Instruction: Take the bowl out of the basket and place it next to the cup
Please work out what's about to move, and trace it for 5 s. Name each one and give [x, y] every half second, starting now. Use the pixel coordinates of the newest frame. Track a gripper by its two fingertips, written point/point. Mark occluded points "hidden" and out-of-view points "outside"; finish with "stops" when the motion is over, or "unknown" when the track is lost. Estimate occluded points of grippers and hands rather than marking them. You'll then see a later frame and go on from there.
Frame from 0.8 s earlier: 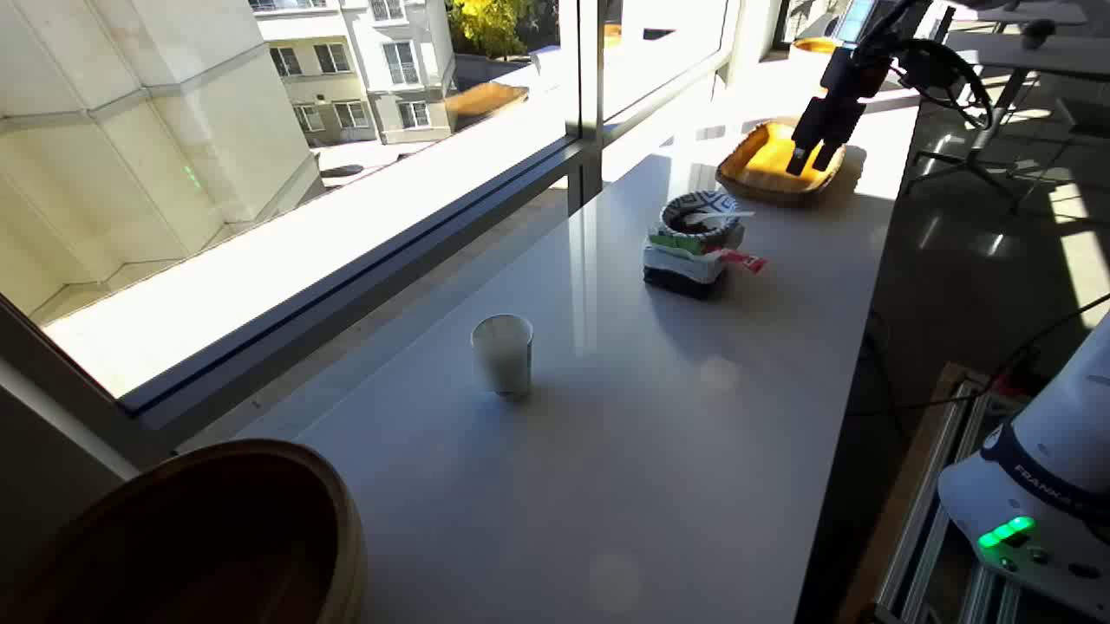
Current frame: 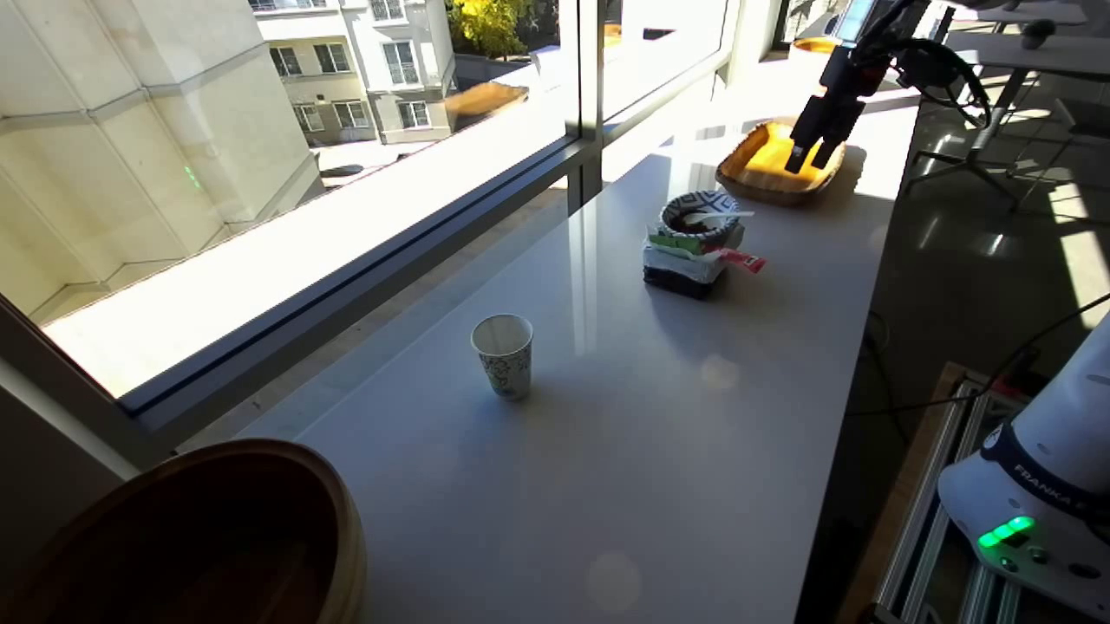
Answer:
patterned paper bowl: [699, 215] [699, 215] [699, 215] [699, 215] [699, 215] [699, 215] [698, 216] [697, 217] [690, 182] [700, 191] [698, 194]
white plastic spoon: [713, 217] [713, 217] [713, 217] [713, 217] [713, 217] [713, 217] [712, 217] [709, 220] [704, 185] [710, 195] [707, 199]
gripper: [817, 167]/[793, 173] [793, 163]/[770, 165] [765, 168]/[746, 168] [749, 184]/[730, 182] [726, 203]/[706, 200] [716, 209]/[705, 207] [714, 207]/[706, 206] [712, 210]/[709, 209] [709, 184]/[708, 184] [720, 197]/[720, 197] [712, 194]/[712, 194]

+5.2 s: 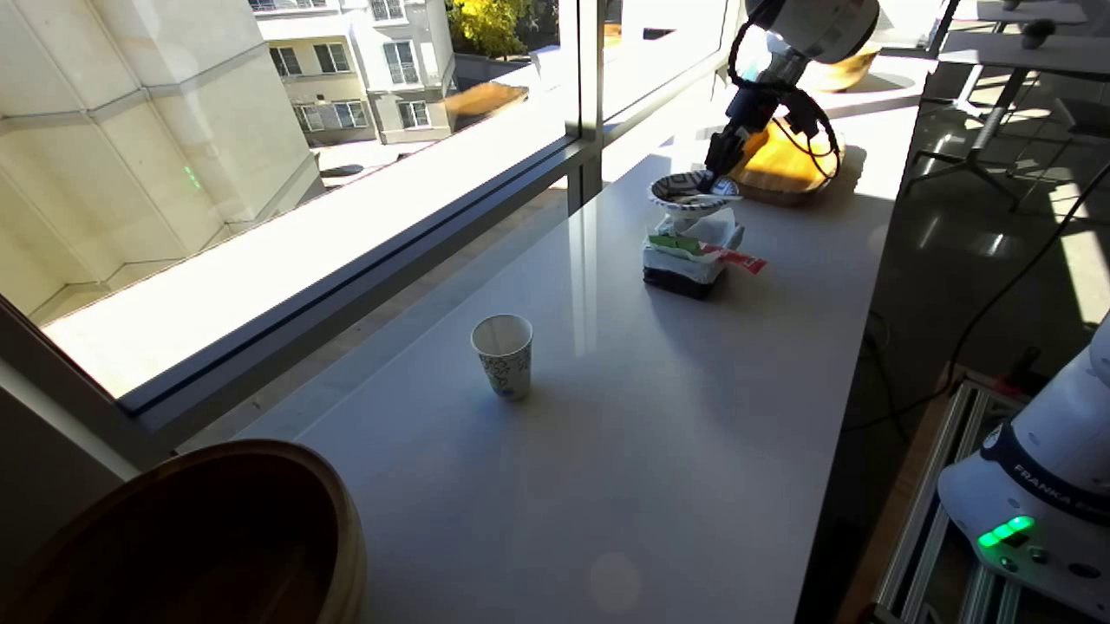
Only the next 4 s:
patterned paper bowl: [694, 192] [674, 216] [655, 253] [626, 287] [619, 309] [612, 329] stops
white plastic spoon: [702, 199] [684, 222] [668, 258] [641, 293] [634, 314] [628, 335] stops
gripper: [704, 193]/[704, 193] [678, 212]/[678, 212] [656, 247]/[656, 247] [625, 278]/[625, 278] [609, 310]/[609, 310] [610, 311]/[609, 313] [611, 294]/[611, 304] [630, 241]/[626, 257] [664, 186]/[643, 197]

